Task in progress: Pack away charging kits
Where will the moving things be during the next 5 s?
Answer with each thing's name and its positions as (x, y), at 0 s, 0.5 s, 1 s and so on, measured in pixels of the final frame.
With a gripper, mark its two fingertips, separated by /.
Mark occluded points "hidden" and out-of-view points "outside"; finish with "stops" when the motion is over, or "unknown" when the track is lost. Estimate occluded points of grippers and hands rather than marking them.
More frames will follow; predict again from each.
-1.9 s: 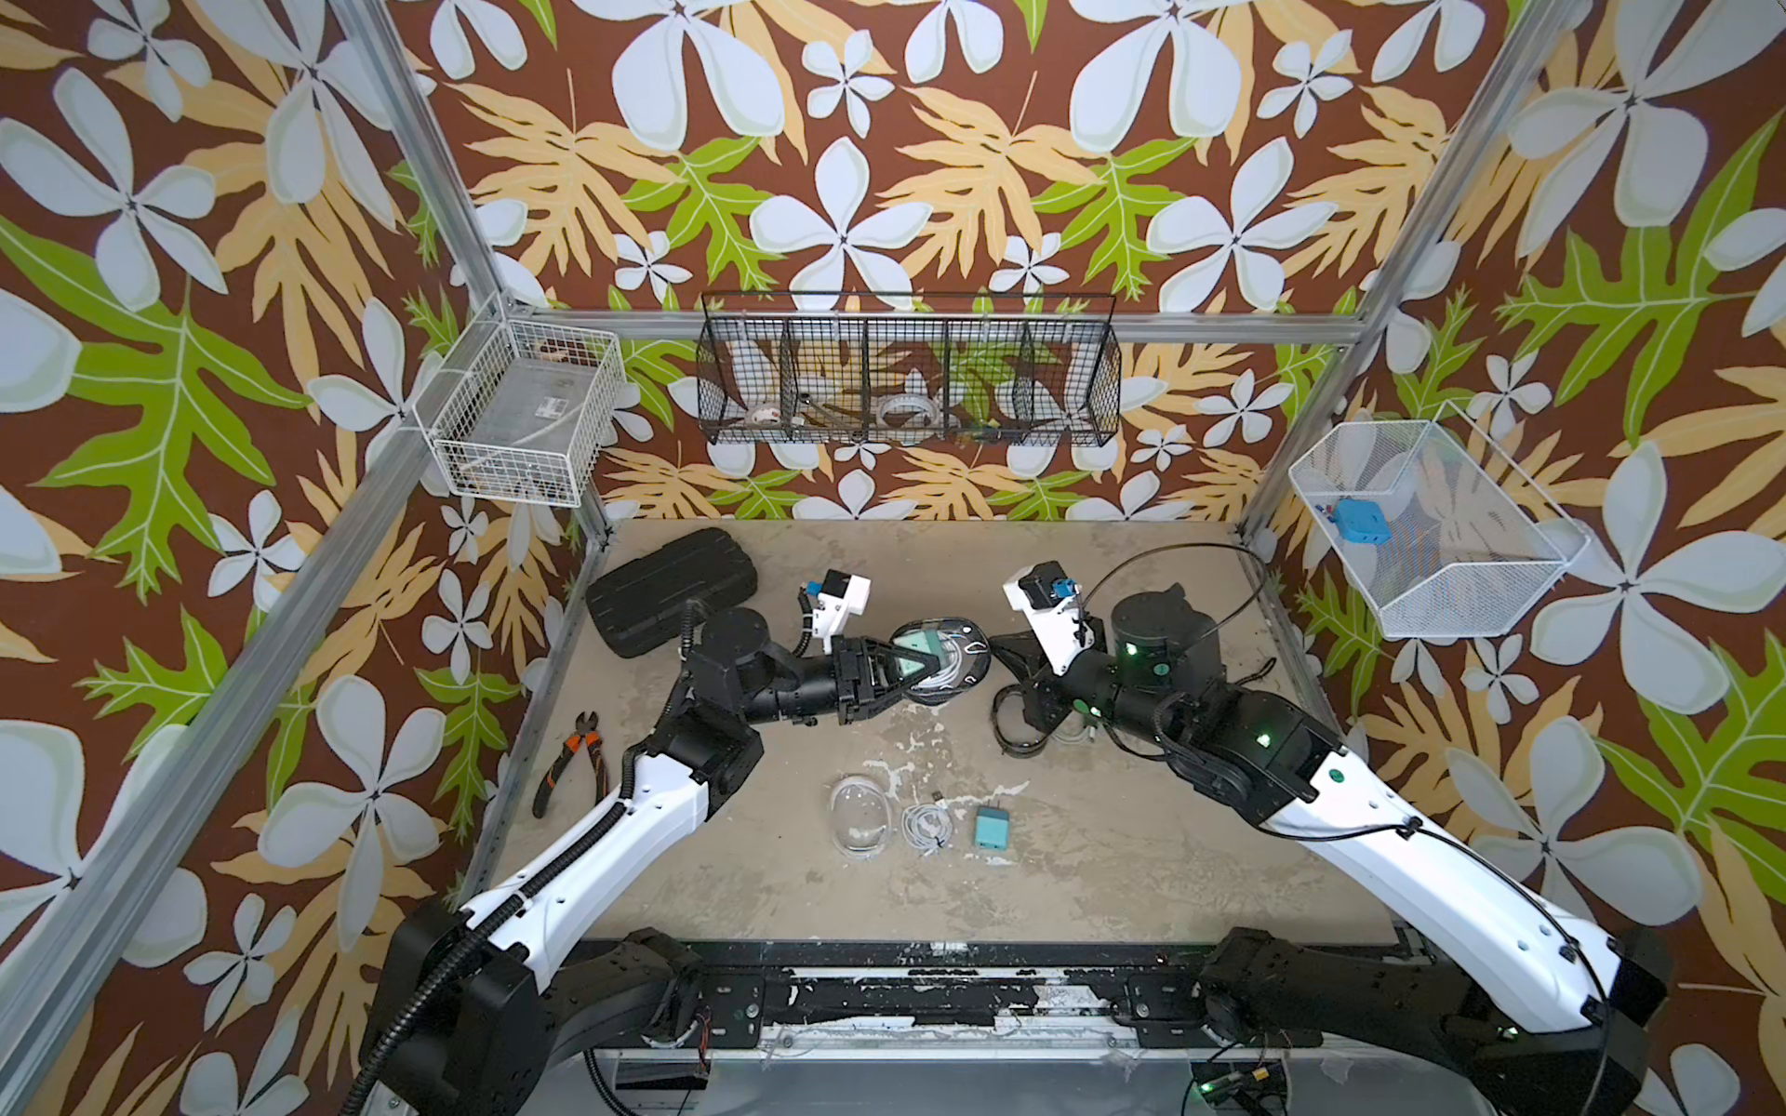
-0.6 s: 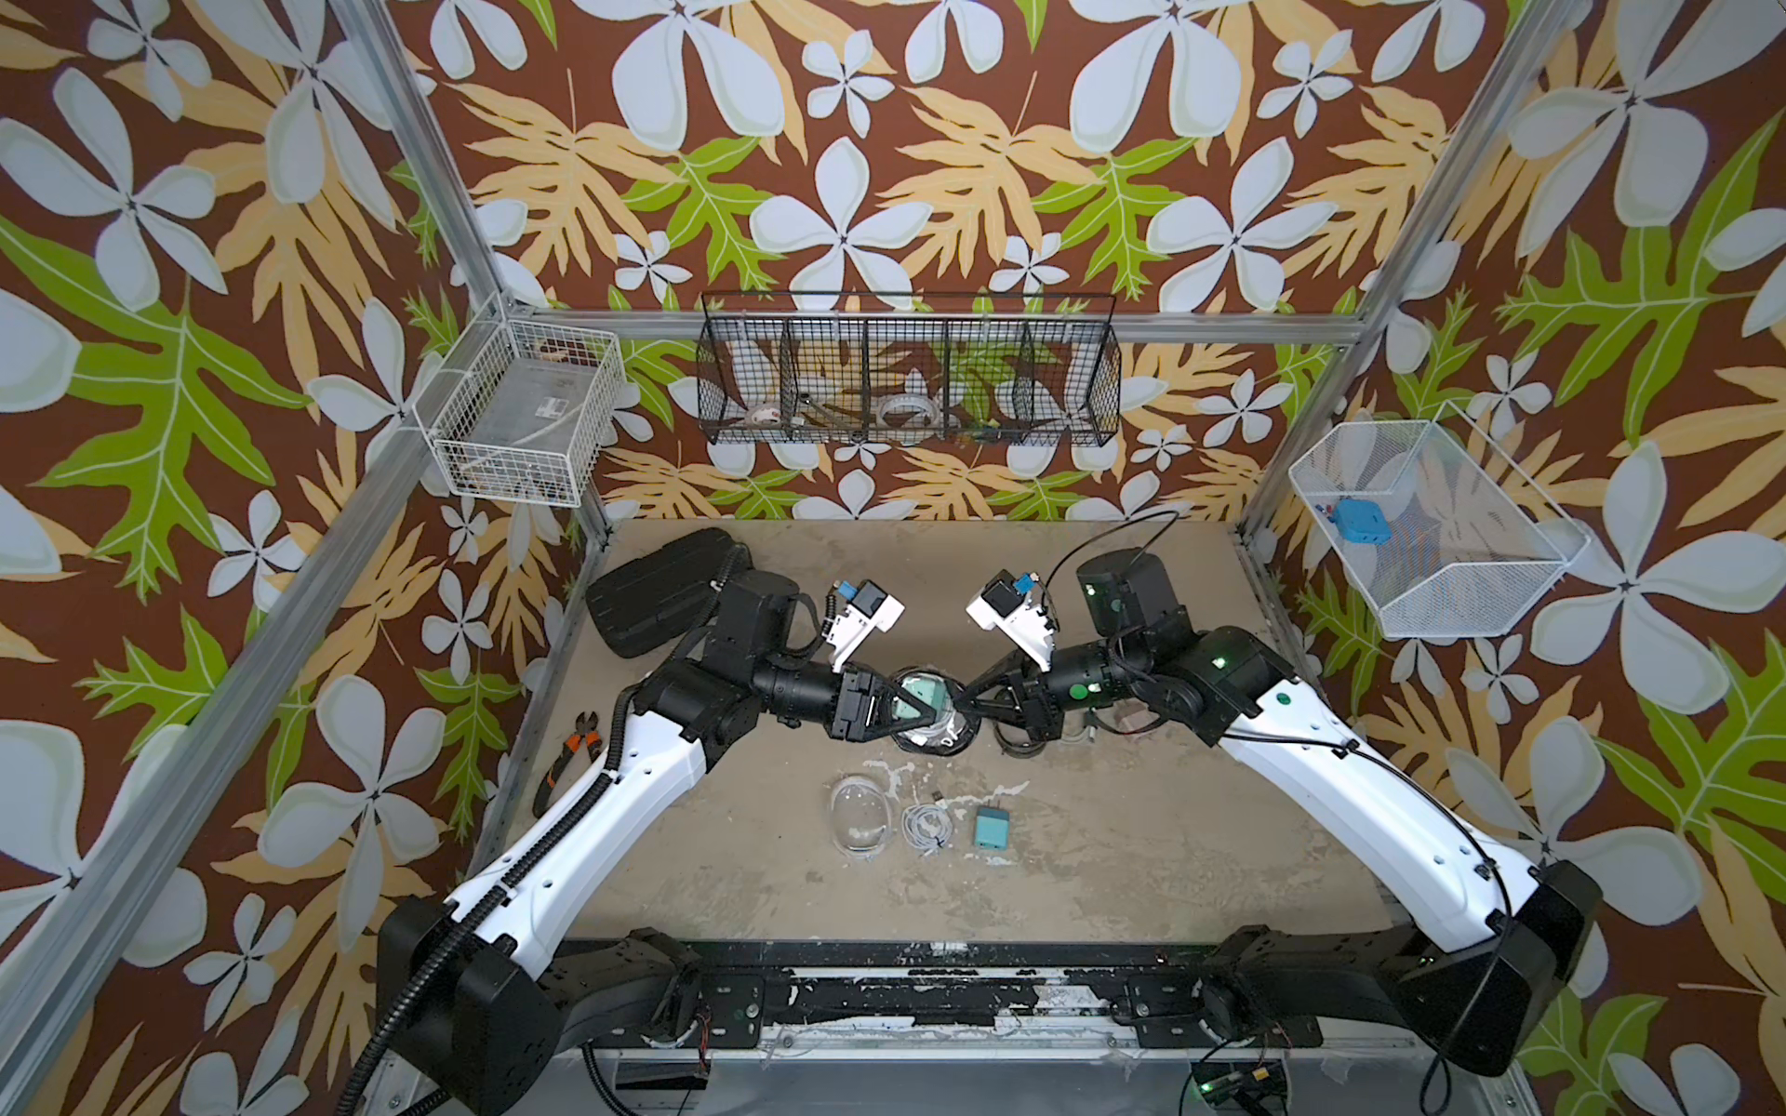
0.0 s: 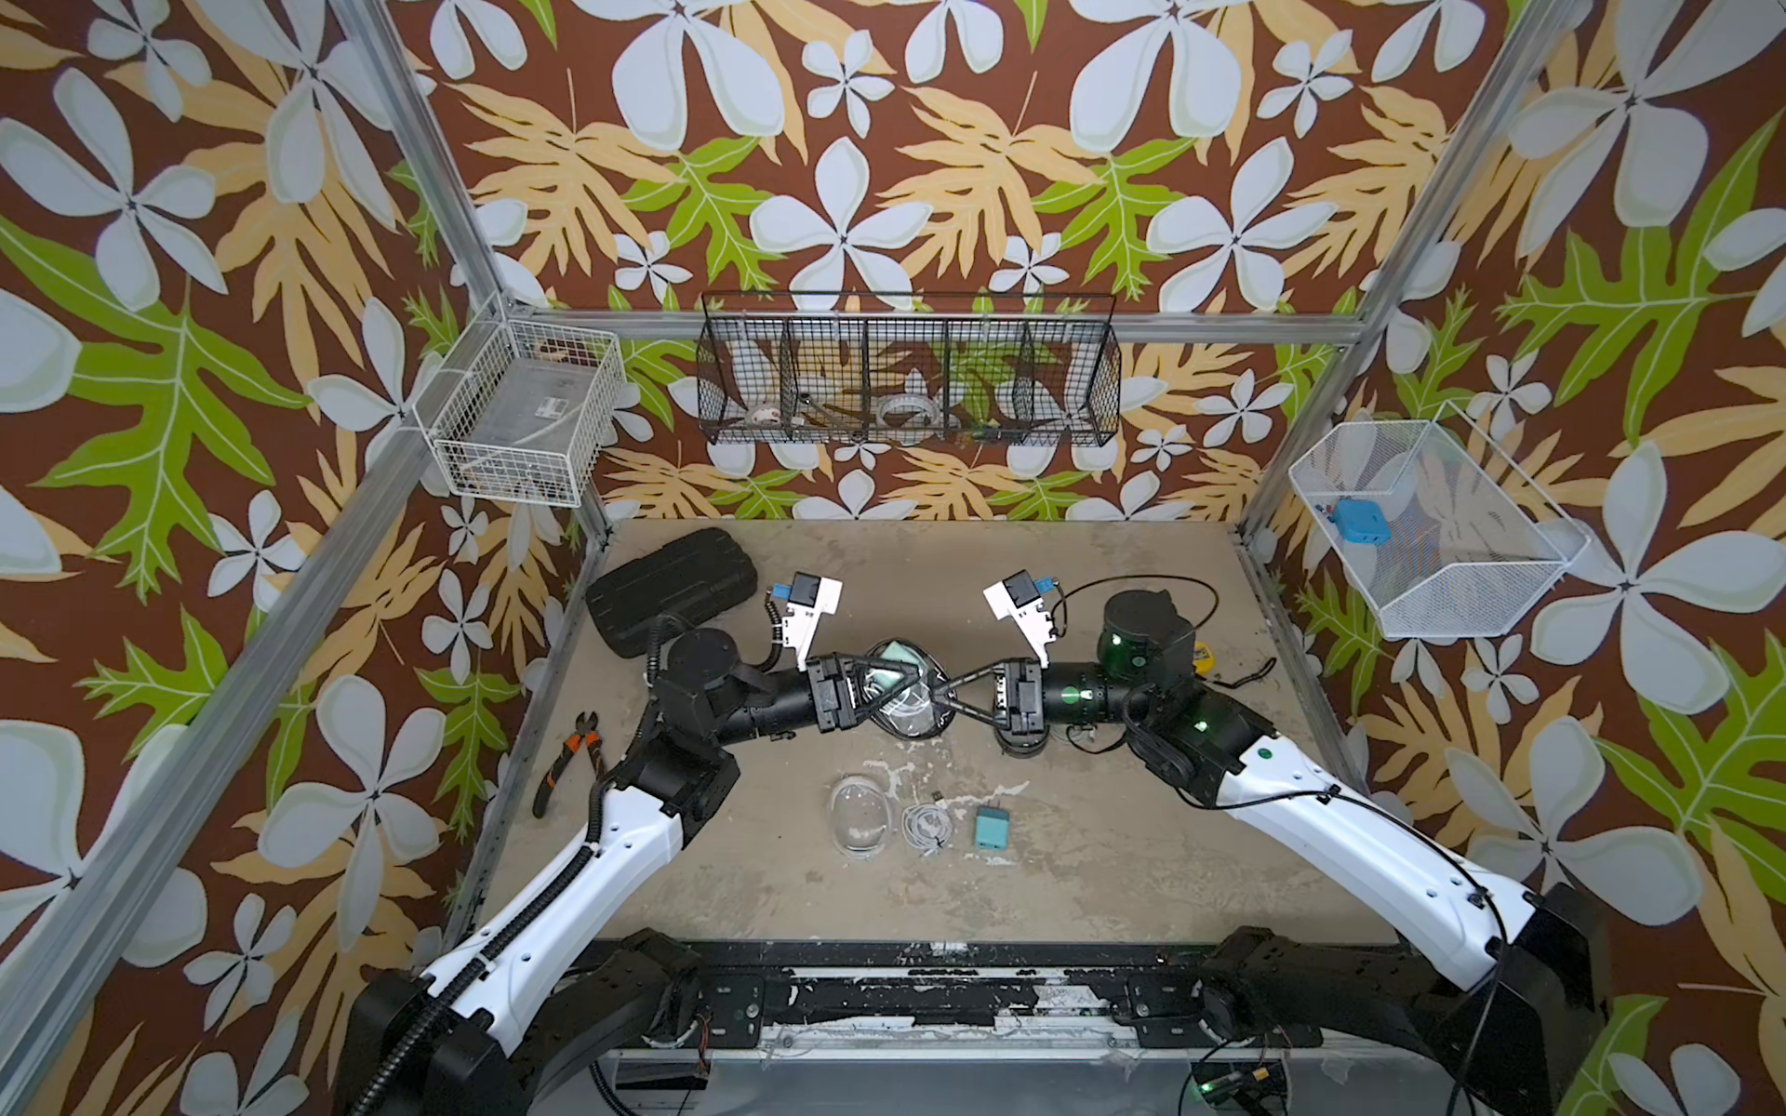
robot's left gripper: (907, 670)/(916, 672) (897, 638)/(900, 633) (901, 649)/(902, 638) (902, 653)/(903, 641) (902, 653)/(903, 642) (903, 652)/(904, 640) (906, 660)/(909, 651) (904, 682)/(908, 676) (911, 708)/(916, 704) stops
robot's right gripper: (933, 696)/(934, 696) (943, 683)/(948, 673) (946, 712)/(960, 688) (928, 723)/(939, 696) (928, 714)/(934, 702) (943, 693)/(943, 692) (939, 677)/(939, 676) (949, 661)/(950, 661) (951, 661)/(951, 660) (954, 682)/(954, 681) (943, 723)/(944, 722)

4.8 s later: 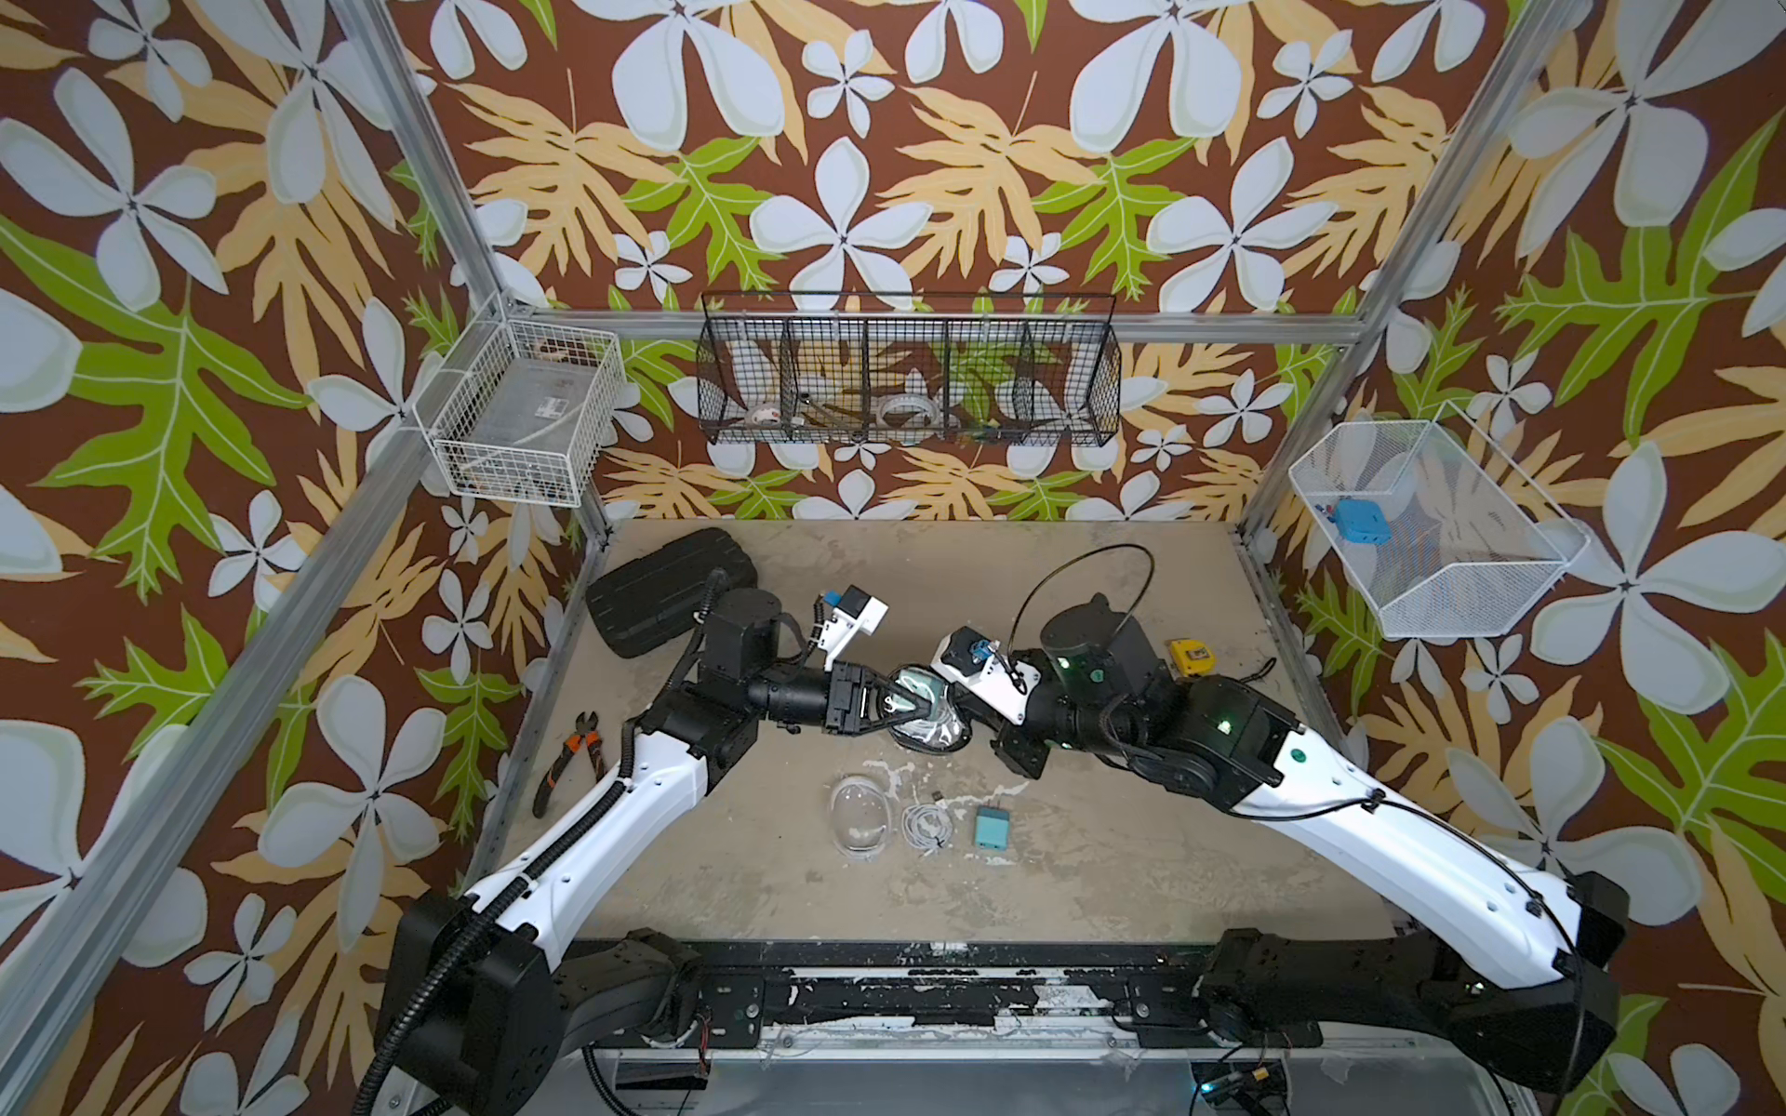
clear round pouch with green charger and black cable: (927, 711) (899, 694) (884, 687) (877, 689) (871, 691) (864, 692) (858, 694) hidden hidden (851, 686) (851, 686)
robot's left gripper: (924, 709)/(929, 706) (924, 689)/(923, 684) (921, 674)/(921, 670) (917, 694)/(919, 690) (891, 654)/(900, 647) (893, 672)/(904, 665) (821, 676)/(858, 664) (913, 681)/(964, 682) (1008, 700)/(1059, 709) (1008, 715)/(1052, 727) (1008, 720)/(1029, 727)
robot's right gripper: (953, 710)/(954, 709) (914, 736)/(914, 736) (925, 713)/(925, 712) (943, 690)/(944, 689) (978, 657)/(1021, 630) (1006, 663)/(1049, 646) (1016, 672)/(1066, 651) (1085, 672)/(1137, 671) (1135, 681)/(1183, 696) stops

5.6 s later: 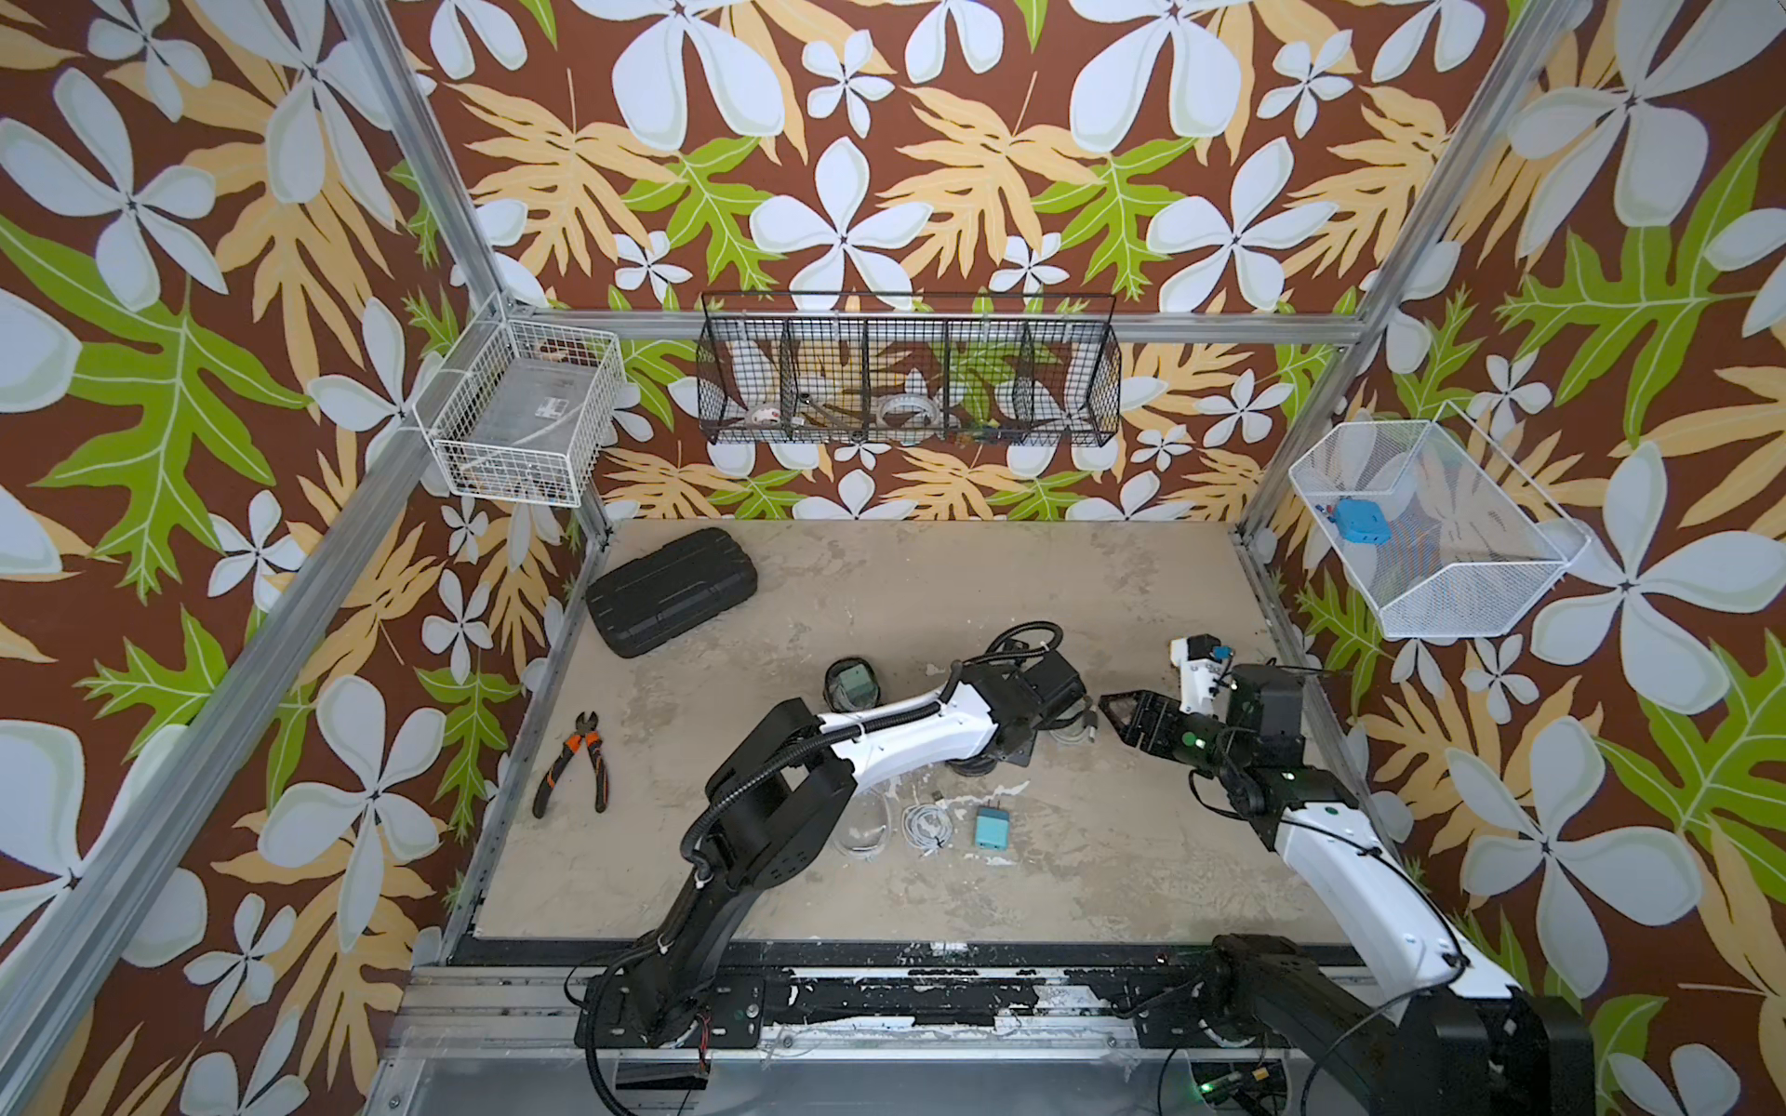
clear round plastic pouch: (1080, 720) (1074, 722) (1072, 723) (1072, 723) (1069, 723) (1044, 695) (1005, 728) (994, 734) stops
robot's right gripper: (1103, 701)/(1133, 711) (1077, 700)/(1107, 705) (1071, 707)/(1104, 710) (1073, 724)/(1100, 726) (1086, 720)/(1091, 720) (1061, 689)/(1066, 689) (1021, 731)/(1026, 730) (1005, 719)/(1010, 719) (992, 729)/(996, 729) stops

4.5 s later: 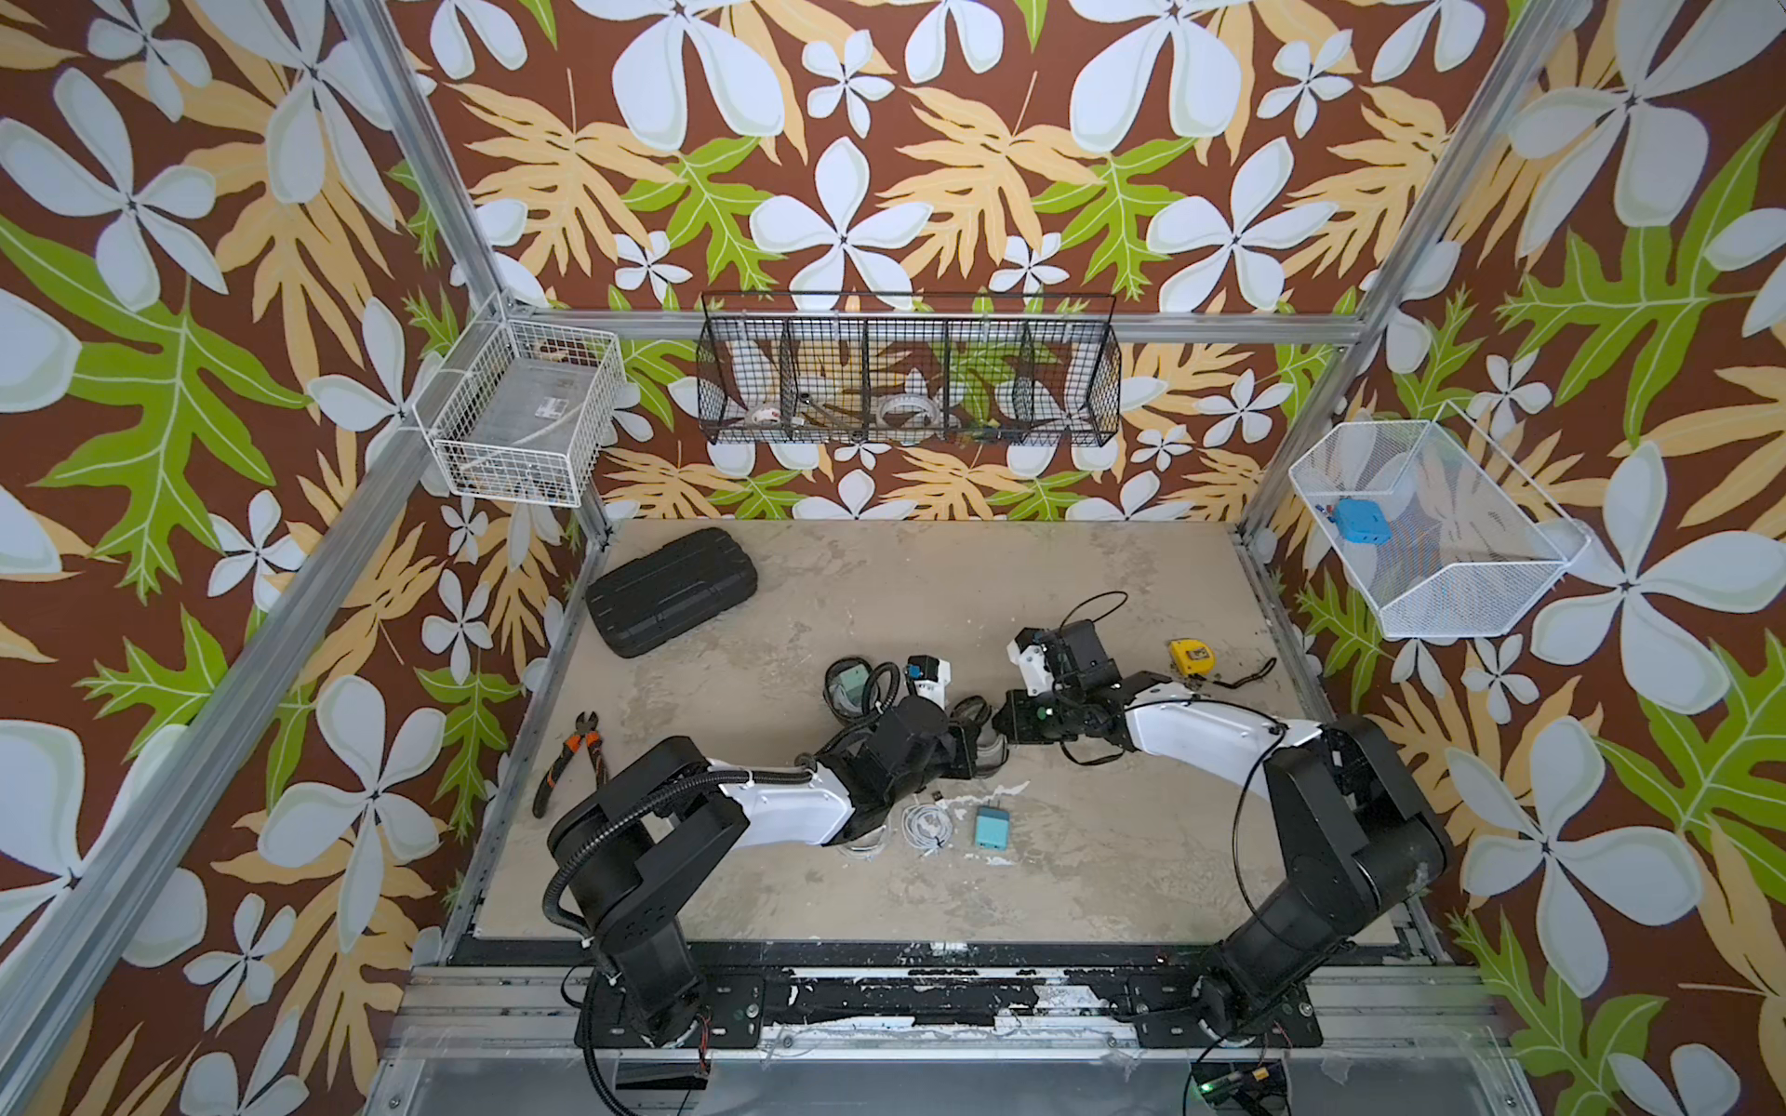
pink charger block: hidden hidden hidden (1136, 723) (1136, 723) hidden hidden hidden (1016, 720) (999, 737) (997, 737)
robot's right gripper: (995, 725)/(999, 725) (993, 736)/(997, 736) (988, 720)/(1010, 719) (1014, 701)/(1046, 700) (1095, 687)/(1147, 692) (1098, 715)/(1147, 719) (1105, 722)/(1137, 726) (1062, 707)/(1086, 708) (1012, 722)/(1032, 723) (986, 725)/(1010, 726) (986, 722)/(1011, 723)

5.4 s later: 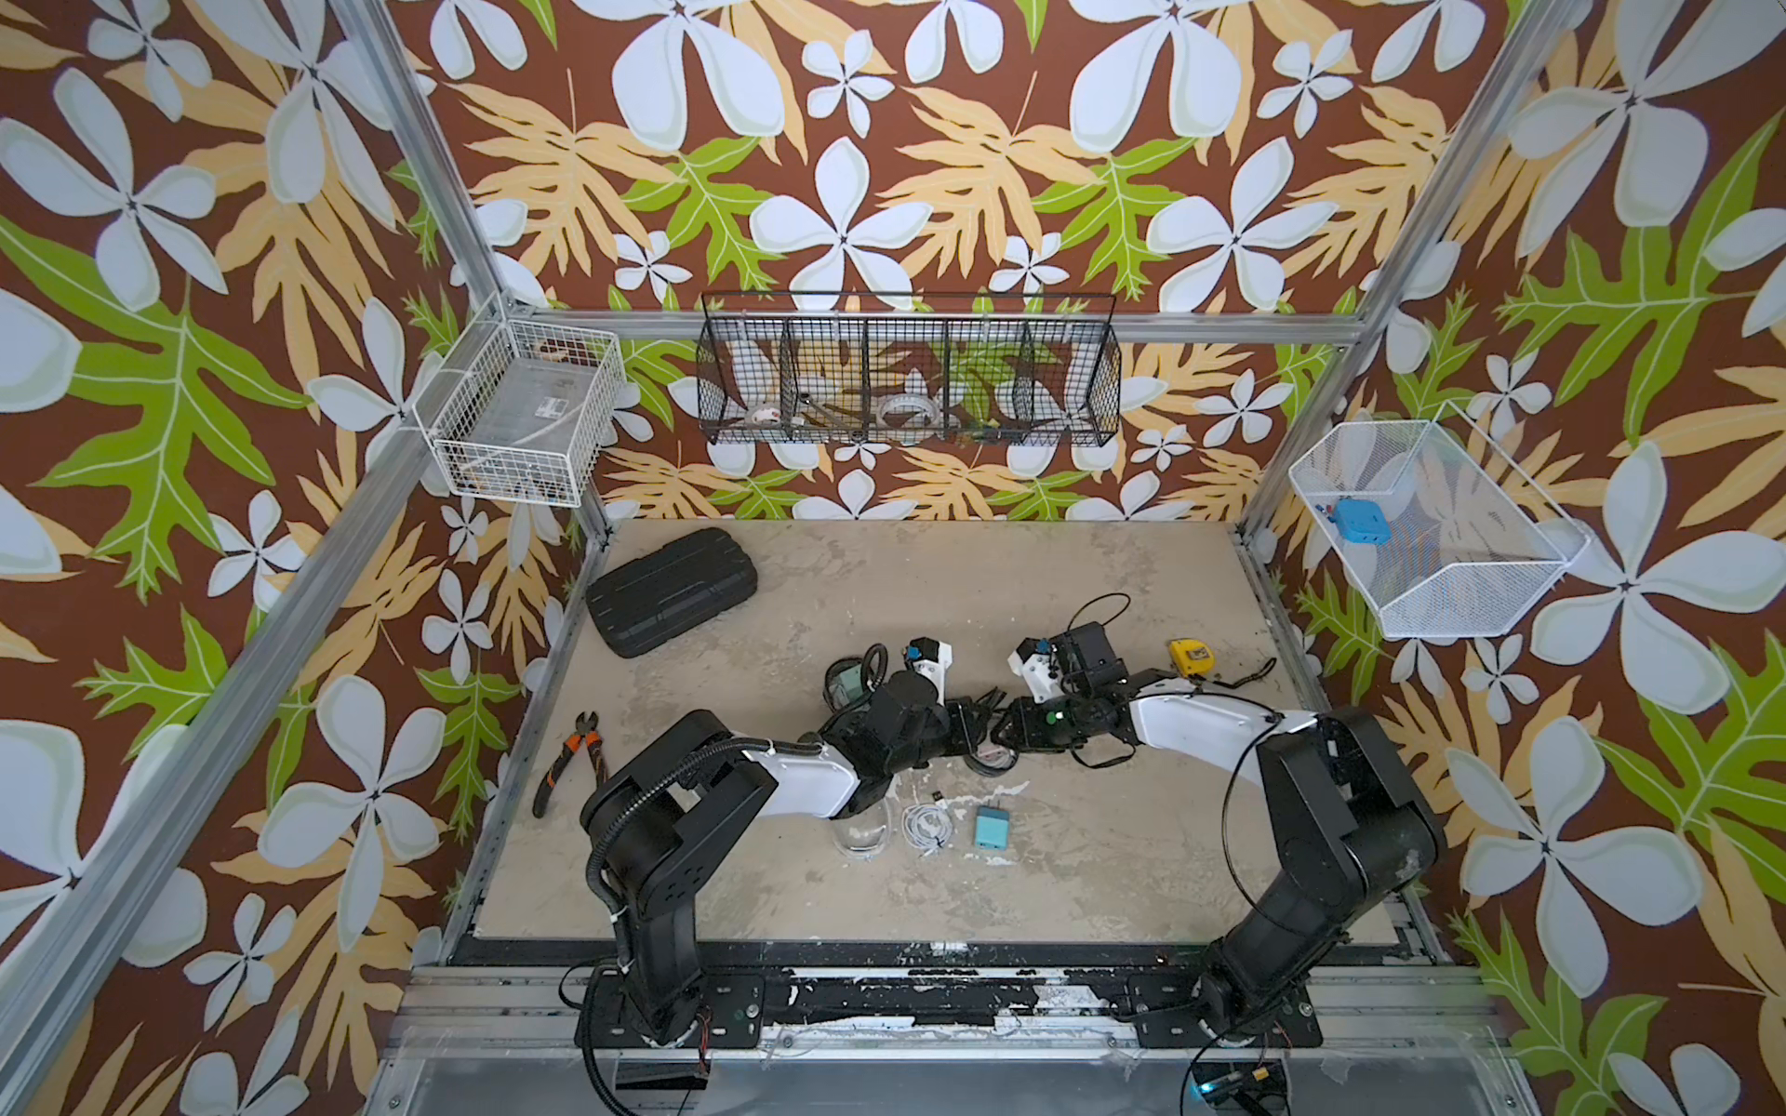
robot's left gripper: (988, 712)/(990, 712) (983, 718)/(988, 717) (970, 727)/(993, 727) (957, 737)/(981, 738) (951, 737)/(986, 734) (959, 744)/(990, 738) (968, 752)/(995, 744) (986, 744)/(1010, 736) (992, 726)/(1005, 721) (969, 746)/(980, 740) (962, 778)/(979, 762)

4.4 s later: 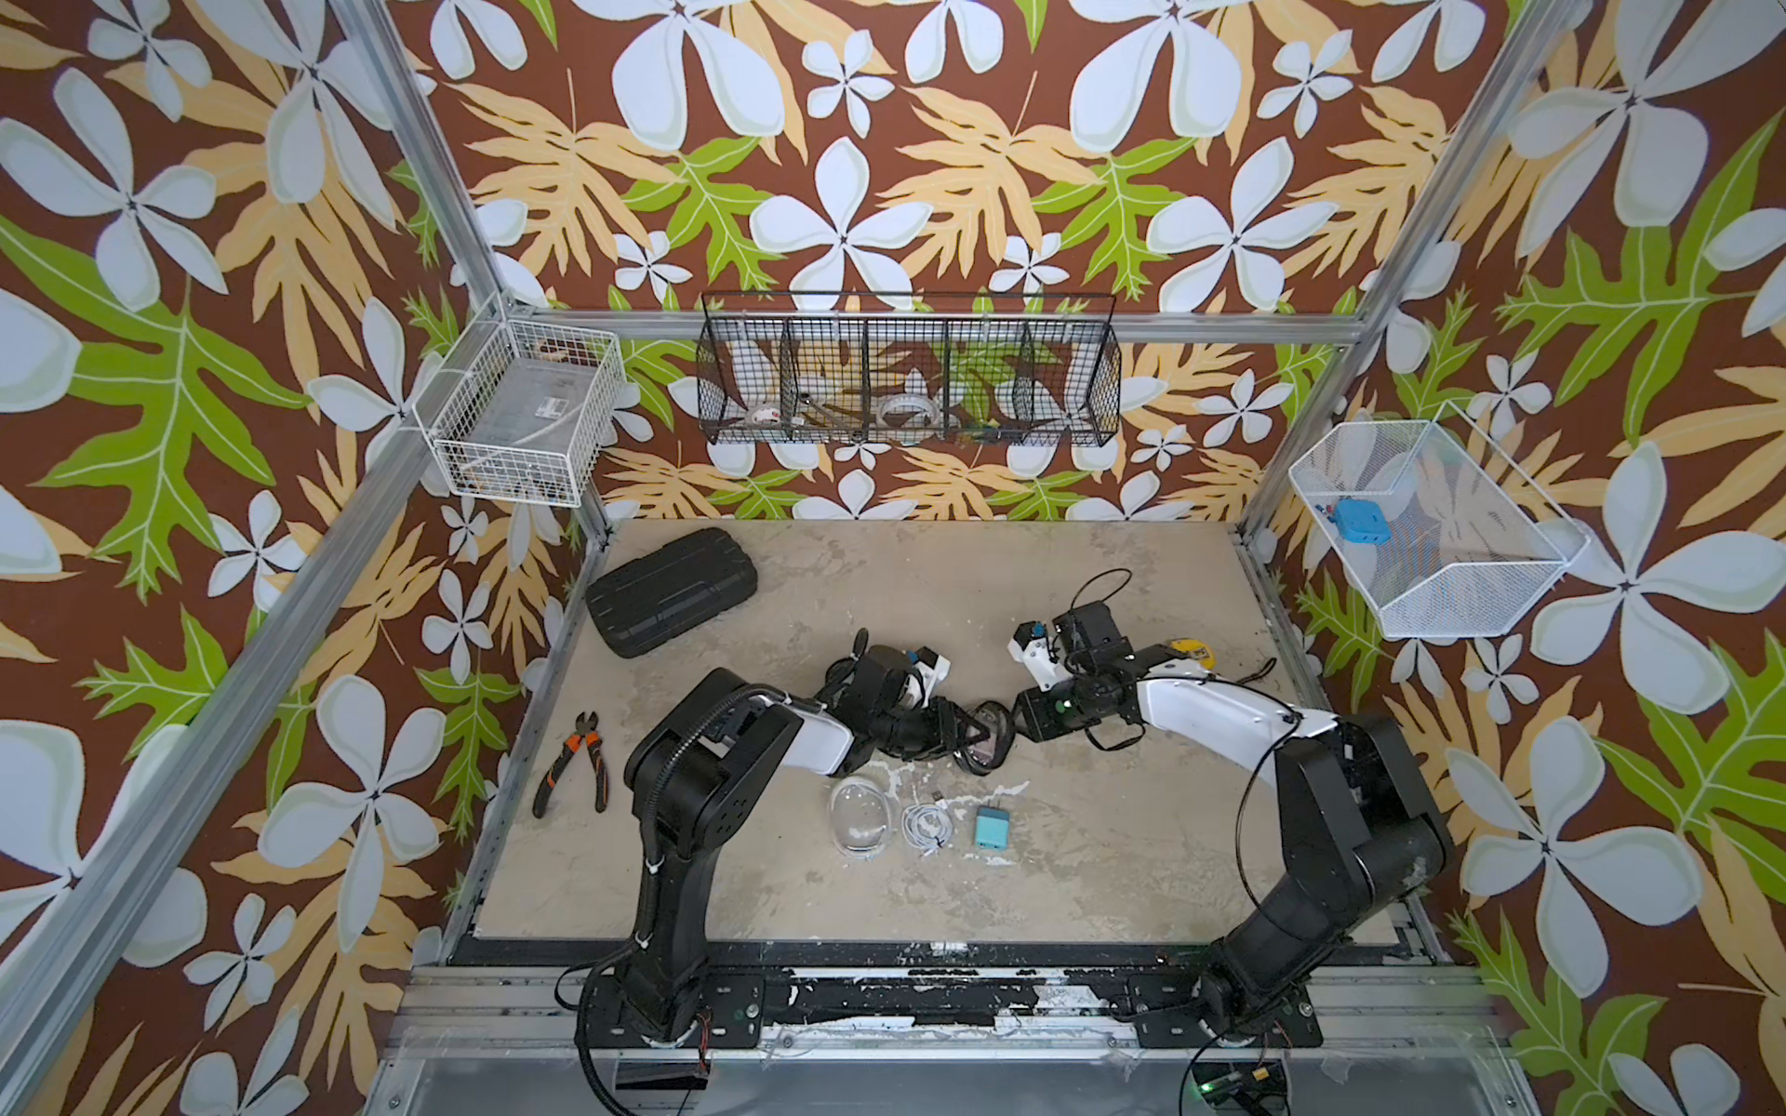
coiled black cable: (982, 737) (980, 749) (981, 753) (980, 749) (979, 737) (979, 739) (979, 742) (979, 704) (980, 680) (981, 670) (982, 661)
clear round plastic pouch: (982, 737) (980, 749) (981, 753) (980, 749) (979, 737) (979, 739) (979, 742) (979, 704) (980, 680) (981, 670) (982, 661)
pink charger block: (979, 742) (979, 753) (981, 758) (980, 753) (981, 744) (982, 747) (980, 750) (981, 710) (984, 686) (988, 675) (991, 667)
robot's left gripper: (976, 740)/(987, 735) (961, 777)/(979, 762) (973, 762)/(990, 745) (976, 761)/(993, 744) (967, 749)/(988, 733) (974, 740)/(994, 730) (975, 739)/(987, 733) (959, 710)/(969, 697) (976, 677)/(986, 661) stops
robot's right gripper: (1010, 726)/(1026, 721) (1002, 751)/(1021, 746) (998, 749)/(1021, 746) (1001, 761)/(1006, 761) (1006, 743)/(1007, 743) (1005, 752)/(1006, 752) (1001, 747)/(1017, 741) (1011, 735)/(1026, 728) (994, 715)/(1013, 709) (988, 705)/(1009, 700) (984, 701)/(1002, 697)

